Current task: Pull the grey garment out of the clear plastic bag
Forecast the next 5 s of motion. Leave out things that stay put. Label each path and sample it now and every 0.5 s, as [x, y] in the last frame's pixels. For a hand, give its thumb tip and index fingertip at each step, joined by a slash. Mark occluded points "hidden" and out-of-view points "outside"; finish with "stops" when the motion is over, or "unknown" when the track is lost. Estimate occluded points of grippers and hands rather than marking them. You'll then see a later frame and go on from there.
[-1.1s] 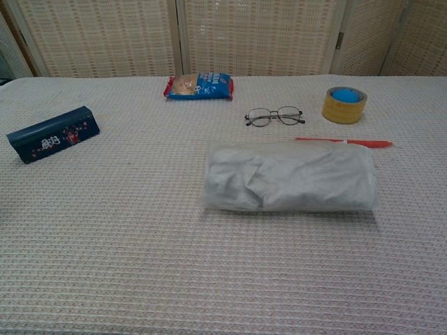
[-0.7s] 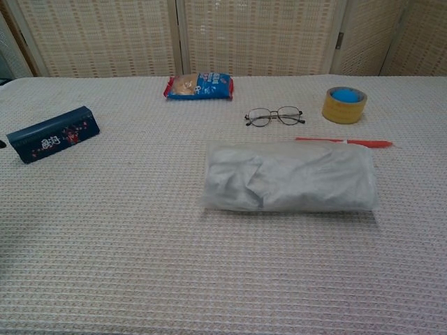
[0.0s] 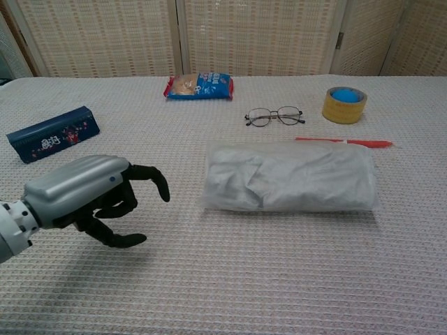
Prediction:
clear plastic bag: [289, 176] [289, 176] [289, 176] [290, 177] [288, 177] [284, 178] [278, 179] [276, 180] [274, 181] [265, 177] [226, 172]
grey garment: [290, 177] [290, 177] [290, 177] [290, 178] [289, 178] [287, 179] [281, 180] [279, 181] [281, 181] [285, 178] [352, 176]
left robot hand: [146, 238]/[167, 201] [182, 214]/[199, 179] [205, 213]/[216, 184] [209, 211]/[215, 191] [209, 196]/[210, 192] [205, 194]/[206, 190] [196, 190]/[197, 185] [193, 187]/[194, 183] [191, 184]/[192, 180] [177, 171]/[179, 167] [138, 170]/[140, 166]
right robot hand: outside outside outside outside outside [422, 193]/[394, 146] [372, 179]/[355, 150] [363, 178]/[350, 151] [361, 175]/[356, 156] [374, 165]/[374, 153] outside

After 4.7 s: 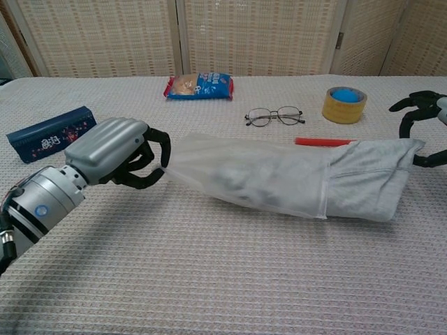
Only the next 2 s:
clear plastic bag: [249, 176] [211, 170] [182, 168] [170, 170] [169, 171]
grey garment: [319, 179] [374, 174] [379, 177] [381, 181] [381, 182]
left robot hand: [163, 170]/[164, 166] [122, 170]/[124, 165] [96, 171]/[104, 159] [65, 171]/[86, 125] outside

